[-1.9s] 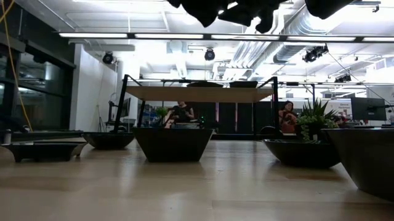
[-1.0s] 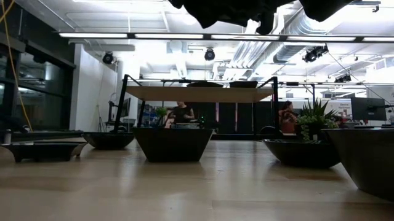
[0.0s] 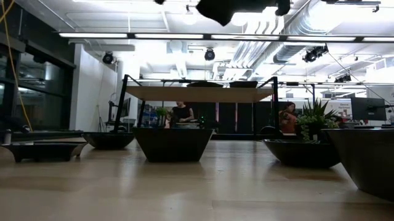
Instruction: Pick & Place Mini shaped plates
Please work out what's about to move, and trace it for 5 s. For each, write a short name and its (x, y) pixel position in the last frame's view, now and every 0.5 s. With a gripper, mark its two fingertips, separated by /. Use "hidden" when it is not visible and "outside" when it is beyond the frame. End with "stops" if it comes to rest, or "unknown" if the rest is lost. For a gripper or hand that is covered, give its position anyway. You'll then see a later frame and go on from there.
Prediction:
black square bowl: (219, 7) (237, 13) (246, 30) (245, 51) (244, 61) (245, 63) (246, 65) (246, 70) (245, 77) (245, 83) (244, 86)
robot's left gripper: outside outside outside (146, 24)/(147, 36) (114, 24)/(115, 35) (102, 36)/(105, 46) (100, 42)/(102, 51) (100, 44)/(102, 53) stops
robot's right gripper: (230, 10)/(230, 10) (250, 16)/(250, 16) (251, 41)/(251, 41) (250, 66)/(250, 66) (250, 68)/(250, 68) (252, 73)/(252, 73) (251, 72)/(251, 72) (253, 81)/(253, 81) (253, 81)/(253, 82) (252, 81)/(255, 83) (253, 80)/(258, 84)

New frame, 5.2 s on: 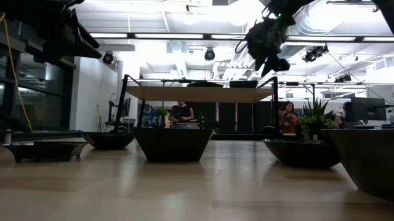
robot's left gripper: (99, 46)/(101, 55) (99, 47)/(101, 56) (101, 52)/(102, 60) (118, 53)/(111, 61) (137, 44)/(125, 51) (143, 53)/(125, 67) (146, 87)/(123, 105) (153, 112)/(128, 131) (149, 124)/(127, 140) (150, 131)/(134, 144) (153, 131)/(139, 143)
robot's right gripper: (256, 73)/(261, 78) (276, 48)/(279, 52) (301, 51)/(303, 56) (314, 70)/(314, 75) (311, 61)/(308, 69) (317, 53)/(312, 62) stops

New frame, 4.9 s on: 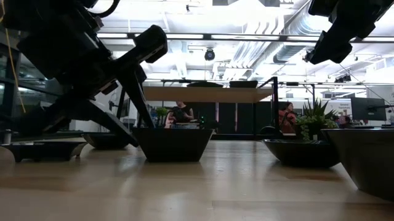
black square bowl: (173, 144) (174, 143) (191, 114) (201, 50) (193, 30) (190, 37) (191, 42) (192, 46) (193, 50) stops
robot's left gripper: (154, 131)/(138, 144) (149, 135)/(145, 138) (163, 117)/(163, 118) (182, 48)/(182, 48) (173, 37)/(173, 37) (170, 46)/(170, 46) (171, 48)/(171, 48) (171, 49)/(171, 49) (173, 55)/(173, 55) stops
robot's right gripper: (316, 54)/(311, 63) (315, 54)/(311, 63) (308, 49)/(306, 59) (276, 45)/(278, 52) (241, 38)/(246, 41) (228, 19)/(235, 24) (211, 29)/(217, 33) (208, 31)/(215, 35) (208, 36)/(214, 40) (202, 46)/(208, 49) (204, 49)/(212, 50)

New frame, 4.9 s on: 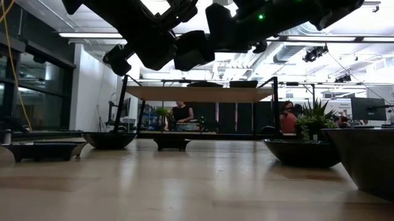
black square bowl: (193, 50) (193, 51) (193, 53) (194, 55) (196, 55) (223, 50) (235, 61) (238, 69) (241, 76) (243, 82) (243, 85)
robot's left gripper: (173, 55)/(173, 55) (173, 55)/(173, 55) (173, 55)/(173, 55) (178, 55)/(173, 59) (172, 32)/(161, 43) (153, 28)/(146, 41) (134, 26)/(131, 40) (131, 34)/(128, 48) (128, 42)/(125, 55) (126, 46)/(123, 58) (124, 50)/(120, 62)
robot's right gripper: (202, 48)/(210, 49) (207, 49)/(212, 49) (207, 50)/(207, 50) (206, 53)/(206, 53) (212, 54)/(212, 54) (236, 50)/(236, 50) (246, 62)/(246, 62) (251, 74)/(251, 74) (254, 77)/(254, 77) (253, 76)/(255, 78) (252, 73)/(257, 77)

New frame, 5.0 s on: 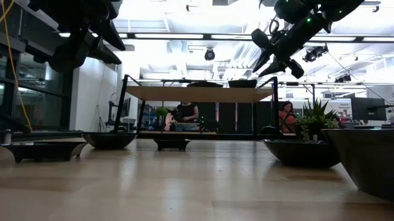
black square bowl: (385, 163) (385, 163) (385, 163) (385, 163) (385, 163) (385, 163) (385, 163) (385, 163) (385, 163) (386, 163) (387, 128)
robot's left gripper: (124, 50)/(120, 62) (125, 50)/(121, 62) (123, 55)/(119, 67) (123, 64)/(118, 75) (124, 65)/(119, 76) stops
robot's right gripper: (252, 73)/(257, 77) (259, 48)/(264, 54) (271, 27)/(273, 36) (285, 13)/(283, 25) (335, 35)/(324, 50) outside outside outside outside outside outside

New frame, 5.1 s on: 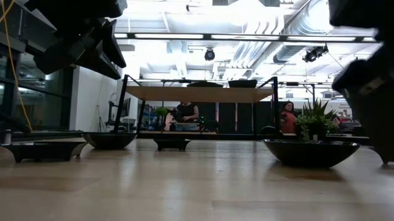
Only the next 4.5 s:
black square bowl: (387, 120) (297, 15) (264, 18) (245, 41) (242, 45) (245, 52) (244, 58) (243, 58) (242, 62) (240, 70)
robot's left gripper: (125, 67)/(120, 77) (125, 67)/(120, 77) (126, 66)/(121, 77) (126, 66)/(121, 77) (126, 67)/(121, 77) (128, 66)/(123, 76) (125, 37)/(124, 46) (116, 36)/(112, 39) (104, 16)/(98, 16) (106, 29)/(99, 28)
robot's right gripper: outside (313, 24)/(313, 24) (274, 27)/(274, 27) (259, 50)/(259, 50) (256, 49)/(256, 49) (259, 53)/(260, 53) (256, 61)/(256, 61) (255, 60)/(255, 60) (254, 63)/(254, 63) (252, 73)/(252, 73)

